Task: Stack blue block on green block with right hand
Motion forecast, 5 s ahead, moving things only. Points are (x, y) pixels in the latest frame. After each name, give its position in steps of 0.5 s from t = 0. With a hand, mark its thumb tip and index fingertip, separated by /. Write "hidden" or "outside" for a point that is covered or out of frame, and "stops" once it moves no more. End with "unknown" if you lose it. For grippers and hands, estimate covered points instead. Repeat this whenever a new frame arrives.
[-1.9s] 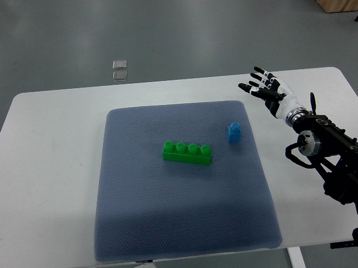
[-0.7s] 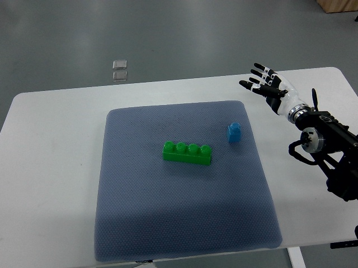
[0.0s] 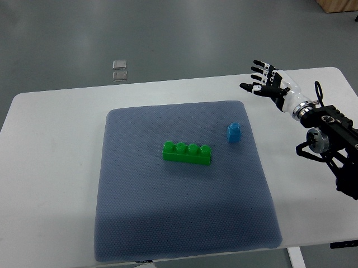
blue block: (234, 132) (234, 132) (234, 132) (234, 132) (234, 132) (234, 132) (234, 132) (234, 132) (234, 132) (233, 131) (214, 112)
five-fingered robot hand: (241, 85)/(251, 76) (235, 109)/(241, 84) (247, 142)/(233, 109) (246, 140)/(233, 112) (246, 138)/(233, 115) (244, 137)/(231, 118) (241, 137)/(228, 121) (239, 138)/(227, 124) (238, 137)/(228, 125) (238, 135)/(227, 124) (220, 116)/(207, 106)

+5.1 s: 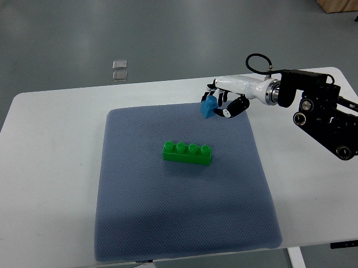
blue block: (209, 107) (187, 124) (186, 140) (188, 145) (191, 145) (190, 147) (190, 144) (191, 146) (190, 151) (189, 151) (191, 149)
five-fingered robot hand: (215, 111)/(202, 101) (195, 127)/(178, 119) (194, 142)/(177, 137) (196, 146)/(180, 141) (199, 146)/(182, 142) (197, 147)/(181, 144) (197, 144)/(181, 141) (199, 146)/(182, 143) (198, 152)/(182, 149) (196, 152)/(180, 149) (199, 150)/(178, 143)

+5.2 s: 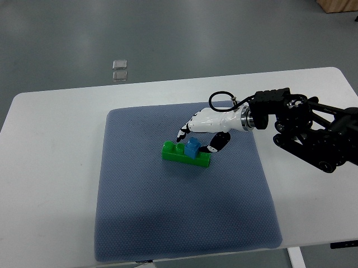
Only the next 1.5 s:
five-fingered robot hand: (200, 149)/(177, 141) (207, 146)/(180, 133) (220, 120)/(199, 102) (231, 90)/(220, 64)

